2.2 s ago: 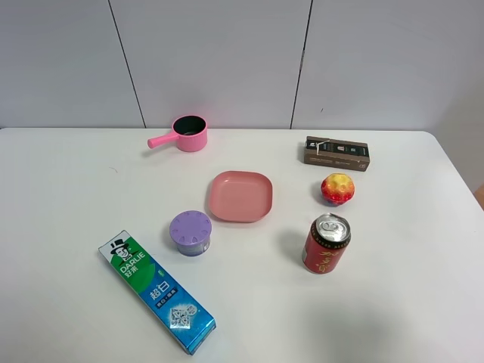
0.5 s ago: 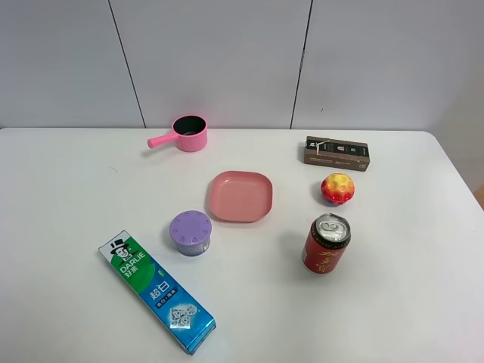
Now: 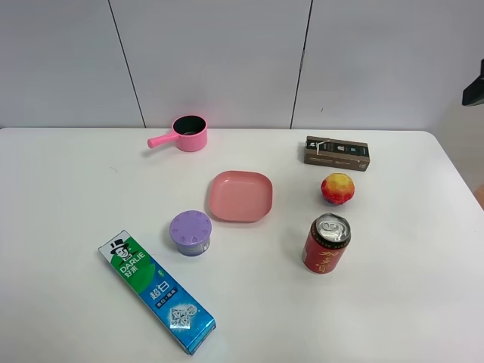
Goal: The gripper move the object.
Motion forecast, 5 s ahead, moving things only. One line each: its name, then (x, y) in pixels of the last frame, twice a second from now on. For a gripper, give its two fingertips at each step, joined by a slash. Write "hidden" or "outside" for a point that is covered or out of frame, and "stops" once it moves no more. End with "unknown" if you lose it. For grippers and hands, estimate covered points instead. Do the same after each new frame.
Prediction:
multicolored ball: (337, 189) (337, 189) (337, 189) (337, 189) (337, 189) (338, 189) (338, 189) (337, 187) (333, 183) (322, 146) (286, 157)
black robot gripper: (464, 104)/(482, 112) (406, 114)/(456, 118) (349, 125)/(393, 121) (341, 152)/(383, 148) (332, 167)/(371, 164) (324, 182)/(361, 179) (320, 190)/(356, 187) (319, 188)/(354, 186) (318, 184)/(350, 181) (307, 149)/(339, 144) (272, 161)/(301, 152)

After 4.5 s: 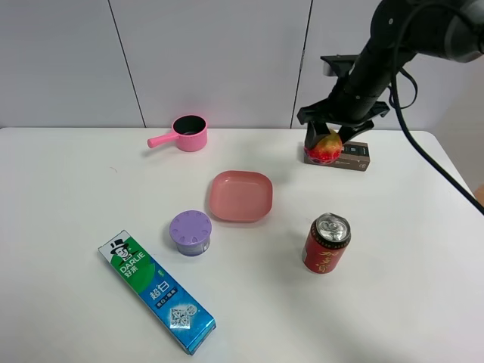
multicolored ball: (324, 146) (288, 156) (252, 166) (244, 181) (239, 186) (237, 185) (237, 185) (237, 186) (234, 180) stops
black robot gripper: (309, 148)/(340, 144) (273, 161)/(303, 152) (238, 173)/(265, 160) (232, 188)/(257, 174) (227, 193)/(253, 179) (225, 192)/(252, 178) (225, 192)/(252, 178) (224, 193)/(254, 178) (220, 188)/(255, 172) (251, 103)/(297, 83) (280, 30)/(334, 6)

